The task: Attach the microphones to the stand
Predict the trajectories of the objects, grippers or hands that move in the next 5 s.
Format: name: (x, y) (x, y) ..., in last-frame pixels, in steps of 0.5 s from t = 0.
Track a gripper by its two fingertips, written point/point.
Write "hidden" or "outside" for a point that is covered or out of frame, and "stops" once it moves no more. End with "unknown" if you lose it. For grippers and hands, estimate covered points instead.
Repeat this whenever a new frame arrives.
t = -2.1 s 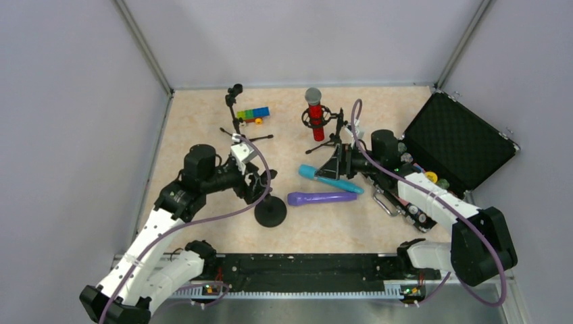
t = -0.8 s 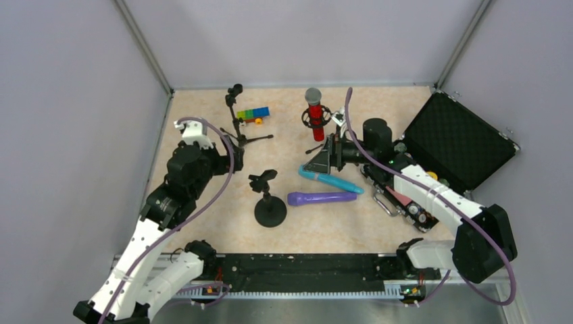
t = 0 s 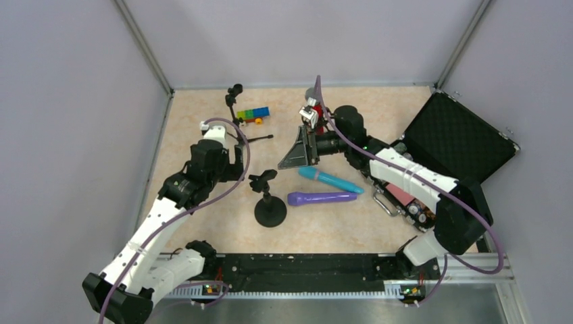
robot's right gripper: (278, 167)/(283, 166) (265, 175)/(271, 176) (263, 179)/(268, 180) (262, 179)/(268, 180) (263, 179)/(265, 179) (267, 186)/(269, 187) (269, 186)/(271, 187) (273, 187)/(272, 188) (275, 188)/(274, 189) (271, 188)/(272, 190) (268, 181)/(274, 181)

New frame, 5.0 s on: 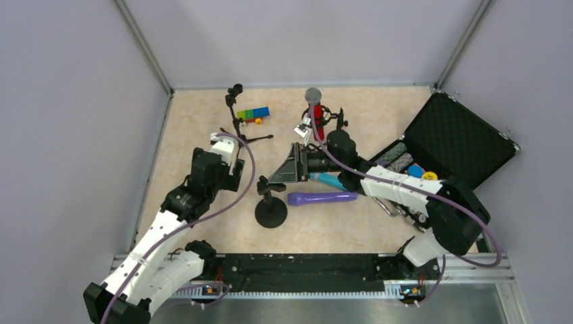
robot's left gripper: (206, 166)/(234, 173) (215, 159)/(242, 167) (219, 142)/(247, 151) (220, 141)/(248, 150) (220, 143)/(247, 150) (233, 154)/(257, 154) (248, 130)/(269, 128) (250, 123)/(261, 114) (236, 121)/(253, 117) (234, 119)/(251, 116) (237, 123)/(254, 120)
robot's right gripper: (268, 181)/(275, 180) (280, 186)/(292, 175) (282, 191)/(293, 178) (283, 189)/(297, 177) (290, 197)/(302, 184) (310, 207)/(325, 193) (314, 214)/(332, 201) (310, 198)/(329, 187) (308, 184)/(328, 175) (310, 183)/(329, 173) (312, 188)/(330, 175)

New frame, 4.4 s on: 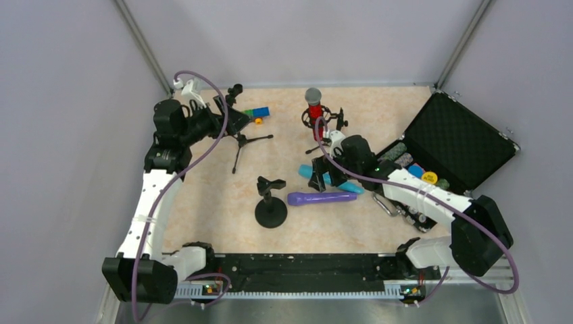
purple microphone: (321, 198) (321, 198) (321, 198) (321, 198) (321, 198) (319, 203) (323, 203) (324, 202) (324, 200) (323, 195) (326, 172)
robot's right gripper: (309, 183)/(328, 173) (313, 188)/(331, 175) (316, 199)/(329, 180) (310, 198)/(318, 179) (310, 205)/(317, 189) (311, 203)/(316, 197) (315, 202)/(326, 196) (315, 204)/(327, 194) (315, 199)/(321, 194) (314, 193)/(320, 188) (324, 159)/(332, 155)

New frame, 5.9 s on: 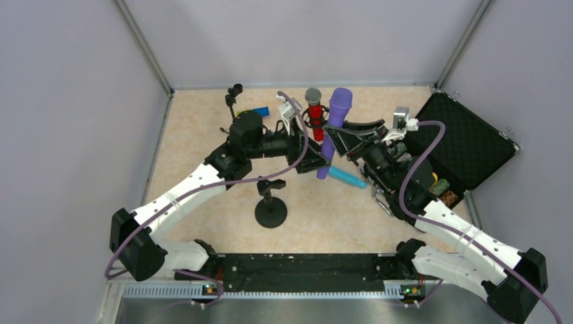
purple microphone: (334, 130) (333, 130) (326, 132) (323, 137) (323, 140) (324, 140) (323, 141) (328, 139) (329, 143) (329, 147) (323, 152)
light blue microphone: (336, 174) (334, 178) (330, 184) (326, 193) (323, 207) (322, 226) (325, 250) (326, 256) (324, 245) (323, 232) (322, 231)
robot's left gripper: (322, 148)/(330, 161) (332, 157)/(333, 162) (321, 155)/(324, 161) (317, 164)/(320, 170) (318, 165)/(320, 171) (319, 166)/(321, 172) (315, 160)/(323, 175) (293, 155)/(308, 172) (288, 158)/(304, 175) (278, 147)/(298, 162) (253, 137)/(273, 146)
robot's right gripper: (326, 124)/(331, 120) (326, 123)/(330, 119) (320, 137)/(334, 121) (324, 148)/(322, 129) (320, 144)/(316, 132) (318, 143)/(314, 135) (315, 143)/(313, 138) (319, 138)/(321, 134) (320, 142)/(323, 138) (321, 148)/(323, 144) (317, 151)/(320, 147)

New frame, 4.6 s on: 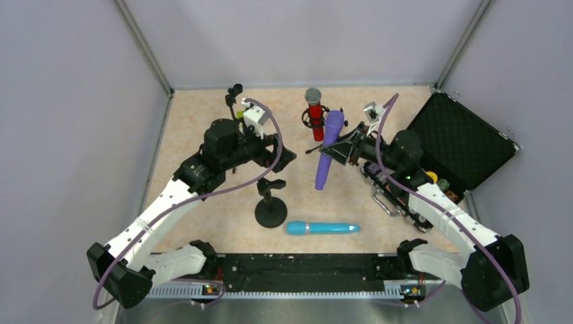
purple microphone: (329, 148) (320, 154) (319, 153) (315, 154) (305, 156) (300, 158) (297, 160) (291, 163) (287, 162) stops
light blue microphone: (322, 228) (322, 232) (323, 242) (323, 243) (322, 238) (322, 238) (323, 242) (324, 247) stops
robot's left gripper: (274, 141)/(295, 154) (249, 140)/(269, 152) (255, 155)/(267, 184) (268, 166)/(272, 195) (267, 167)/(271, 196) (267, 173)/(271, 199) (268, 172)/(271, 193) (267, 177)/(269, 186) (266, 175)/(269, 186) (263, 171)/(268, 193) (264, 171)/(269, 191)
robot's right gripper: (321, 147)/(323, 143) (312, 155)/(315, 150) (310, 155)/(313, 149) (306, 157)/(309, 150) (296, 162)/(299, 154) (291, 164)/(293, 155) (289, 165)/(291, 157) (282, 170)/(284, 161) (277, 169)/(280, 160) stops

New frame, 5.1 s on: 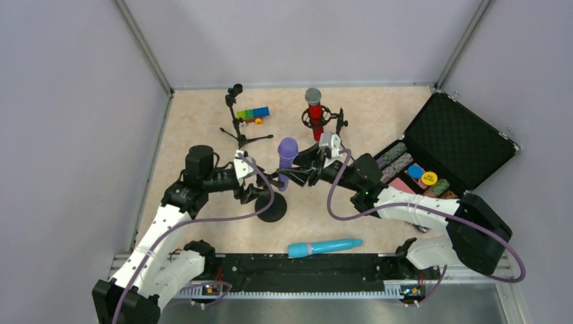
robot's left gripper: (264, 171)/(269, 191) (267, 175)/(270, 184) (266, 171)/(271, 188) (265, 166)/(272, 193) (260, 158)/(270, 186) (250, 164)/(266, 188) (250, 175)/(266, 194) (256, 175)/(271, 191) (263, 175)/(274, 191) (271, 180)/(275, 187) (271, 182)/(274, 188)
robot's right gripper: (277, 168)/(280, 159) (272, 173)/(275, 164) (272, 171)/(275, 163) (271, 174)/(277, 157) (271, 178)/(279, 155) (274, 180)/(282, 156) stops

